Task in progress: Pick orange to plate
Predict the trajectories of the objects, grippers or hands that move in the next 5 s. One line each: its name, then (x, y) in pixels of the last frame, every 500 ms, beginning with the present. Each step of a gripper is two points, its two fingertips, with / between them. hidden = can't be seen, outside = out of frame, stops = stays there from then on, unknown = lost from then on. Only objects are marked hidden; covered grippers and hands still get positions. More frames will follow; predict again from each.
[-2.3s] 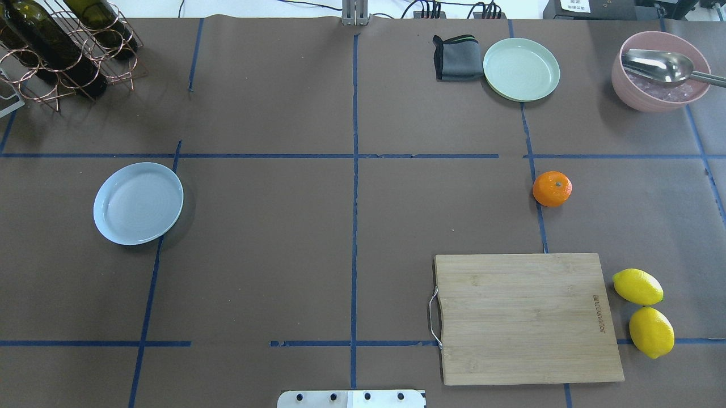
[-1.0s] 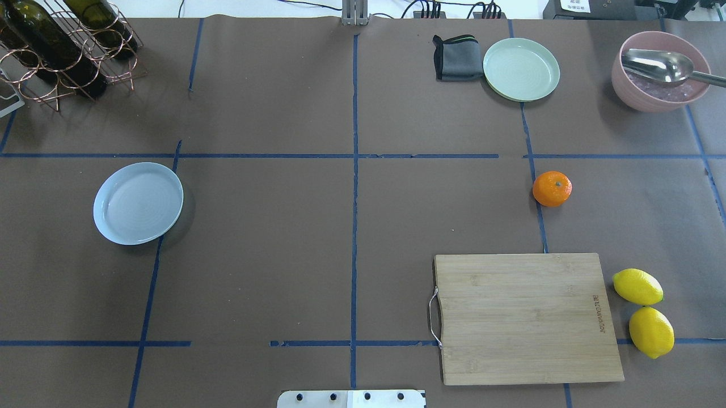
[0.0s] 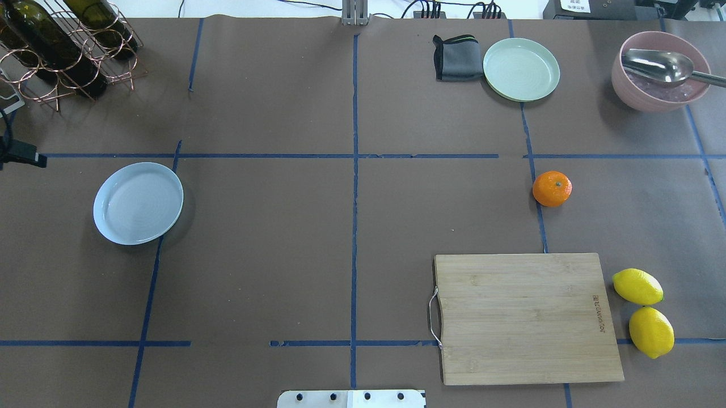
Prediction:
light blue plate: (138, 203) (138, 203) (138, 203) (142, 206) (145, 209) (136, 197) (189, 126) (254, 140) (321, 182) (356, 206) (357, 210)
robot's left gripper: (10, 168)/(51, 166) (53, 194)/(94, 189) (74, 211)/(112, 207) (88, 213)/(114, 210) (102, 210)/(105, 210) (80, 179)/(81, 179) (138, 115)/(139, 115) (258, 157)/(260, 157) (306, 207)/(307, 206) (313, 217)/(316, 216) (273, 185)/(309, 171)
robot's right gripper: outside outside outside outside outside outside outside outside (725, 124)/outside (718, 126)/outside (662, 133)/(705, 135)

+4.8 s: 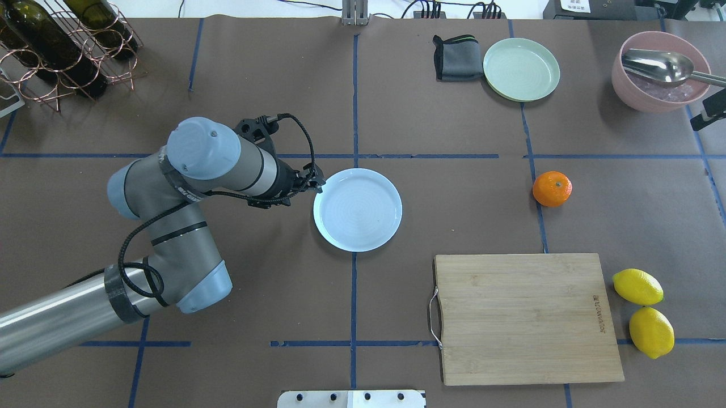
orange: (552, 188) (552, 188) (552, 188) (552, 188) (552, 188) (552, 188) (544, 185) (519, 176) (465, 179) (400, 191) (369, 204)
robot's left gripper: (290, 199)/(315, 189) (242, 163)/(284, 153) (184, 131)/(229, 128) (173, 125)/(219, 123) (172, 125)/(218, 122) (172, 125)/(218, 122) (172, 124)/(218, 121) (157, 113)/(205, 114) (95, 100)/(142, 112) (15, 110)/(62, 129) outside/(11, 133)
robot's right gripper: (689, 130)/outside (603, 148)/(646, 150) (554, 176)/(596, 173) (537, 186)/(577, 180) (534, 190)/(574, 184) (528, 192)/(568, 186) (530, 193)/(562, 188) (509, 182)/(541, 178) (445, 178)/(478, 176) (377, 192)/(410, 189) (352, 208)/(384, 203)

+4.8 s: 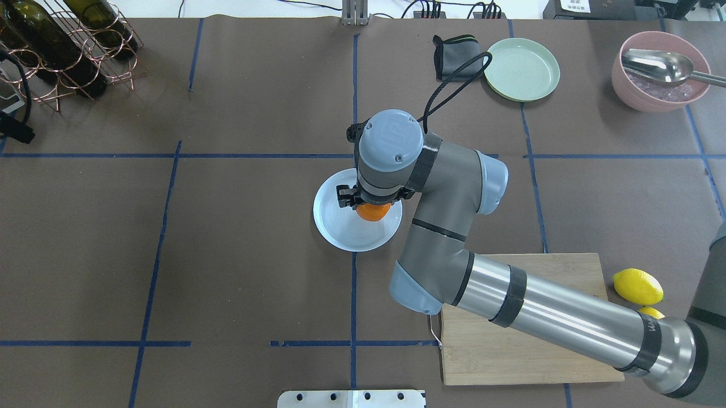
robot's left gripper: outside/(29, 136) outside outside outside outside outside outside stops
robot's right gripper: (357, 204)/(390, 200) (345, 209)/(377, 205) (339, 196)/(381, 191) (402, 154)/(449, 150) (512, 127)/(557, 119) (636, 127)/(678, 114) outside outside outside outside outside

